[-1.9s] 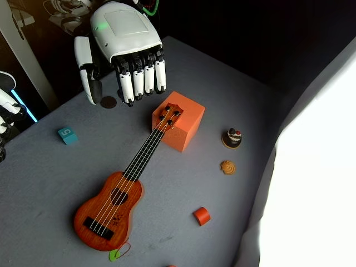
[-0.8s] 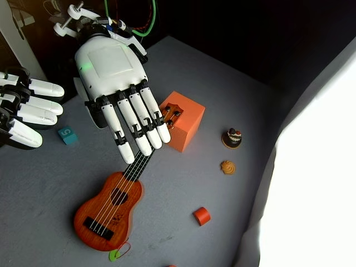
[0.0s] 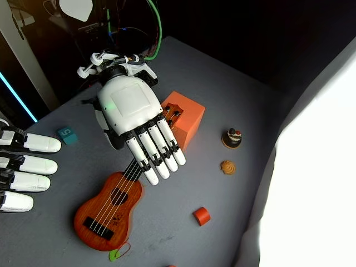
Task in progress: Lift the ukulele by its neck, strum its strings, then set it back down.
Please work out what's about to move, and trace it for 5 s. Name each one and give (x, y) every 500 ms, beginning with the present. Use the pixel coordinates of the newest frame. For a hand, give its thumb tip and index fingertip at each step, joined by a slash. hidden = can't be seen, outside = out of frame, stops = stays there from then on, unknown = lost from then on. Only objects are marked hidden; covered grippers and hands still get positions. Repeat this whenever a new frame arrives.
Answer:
small wooden ukulele: (123, 187) (123, 187) (123, 187) (124, 187) (124, 187) (122, 184) (118, 180) (111, 175) (103, 169) (99, 166) (98, 166)
green pick on red string: (114, 255) (114, 255) (114, 255) (114, 255) (114, 255) (114, 255) (114, 255) (114, 256) (95, 251) (91, 244) (90, 243)
left robot hand: (7, 128)/(61, 146) (9, 125)/(64, 143) (10, 125)/(65, 143) (11, 125)/(65, 143) (12, 126)/(66, 143) (12, 126)/(66, 143) (12, 125)/(66, 143) (12, 125)/(66, 142) (12, 118)/(66, 137) (10, 105)/(72, 130) (27, 113)/(85, 140)
right robot hand: (118, 149)/(155, 184) (129, 156)/(163, 192) (134, 159)/(167, 195) (137, 160)/(171, 197) (139, 160)/(171, 195) (138, 154)/(158, 176) (136, 151)/(149, 169) (133, 144)/(141, 162) (129, 135)/(138, 154) (127, 129)/(136, 151) (126, 129)/(135, 151)

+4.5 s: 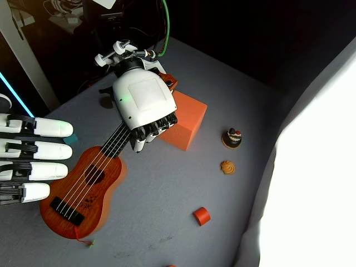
small wooden ukulele: (98, 166) (98, 166) (97, 165) (96, 165) (97, 165) (97, 165) (97, 163) (97, 164) (84, 174) (71, 183) (73, 187)
green pick on red string: (91, 243) (90, 244) (89, 244) (92, 242) (88, 243) (87, 243) (83, 242) (91, 243) (77, 245) (64, 247) (58, 248)
left robot hand: (10, 103)/(73, 130) (29, 114)/(86, 141) (48, 125)/(100, 153) (51, 119)/(101, 145) (50, 115)/(99, 142) (49, 131)/(98, 162) (46, 124)/(95, 154) (28, 111)/(86, 147) (17, 119)/(70, 150) (5, 127)/(55, 152) (0, 128)/(49, 151)
right robot hand: (127, 129)/(136, 151) (126, 129)/(135, 151) (125, 130)/(134, 152) (124, 129)/(133, 151) (124, 129)/(134, 151) (125, 129)/(135, 151) (125, 129)/(135, 151) (125, 129)/(135, 151) (116, 139)/(124, 161) (107, 150)/(114, 170) (108, 155)/(114, 174)

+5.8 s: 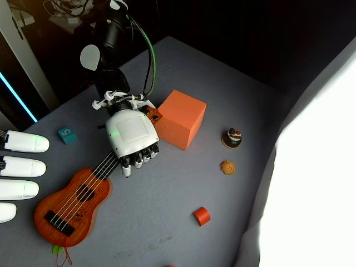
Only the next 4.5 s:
small wooden ukulele: (90, 186) (78, 187) (75, 186) (77, 184) (75, 190) (74, 195) (77, 197) stops
green pick on red string: (58, 248) (55, 250) (54, 251) (54, 251) (52, 256) (51, 260) stops
left robot hand: (0, 122)/(49, 144) (0, 123)/(49, 145) (0, 122)/(49, 144) (0, 121)/(50, 142) (0, 121)/(49, 143) (0, 120)/(49, 143) (0, 120)/(46, 142) (0, 124)/(30, 145) (0, 128)/(14, 148) (0, 131)/(4, 150)
right robot hand: (119, 159)/(127, 176) (108, 159)/(115, 177) (105, 160)/(116, 179) (108, 160)/(125, 184) (98, 165)/(124, 195) (86, 169)/(123, 203) (69, 167)/(120, 199) (69, 154)/(118, 178) (68, 141)/(115, 158) (68, 133)/(113, 145)

